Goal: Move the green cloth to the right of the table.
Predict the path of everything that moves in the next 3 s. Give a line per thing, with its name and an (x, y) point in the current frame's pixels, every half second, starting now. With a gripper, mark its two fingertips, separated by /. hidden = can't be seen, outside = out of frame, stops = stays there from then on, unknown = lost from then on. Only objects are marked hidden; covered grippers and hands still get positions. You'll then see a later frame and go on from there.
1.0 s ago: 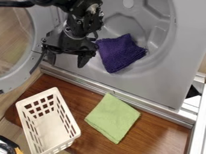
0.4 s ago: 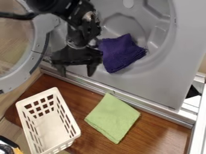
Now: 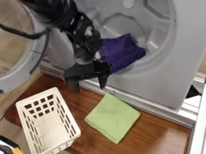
green cloth: (113, 118) (113, 118) (113, 118) (114, 119) (125, 126) (144, 137) (154, 143)
black robot gripper: (77, 94)/(102, 89) (87, 107)/(111, 105) (91, 114)/(114, 112) (98, 119)/(120, 116) (111, 126)/(132, 124) (129, 135)/(152, 135) (137, 141)/(162, 142)

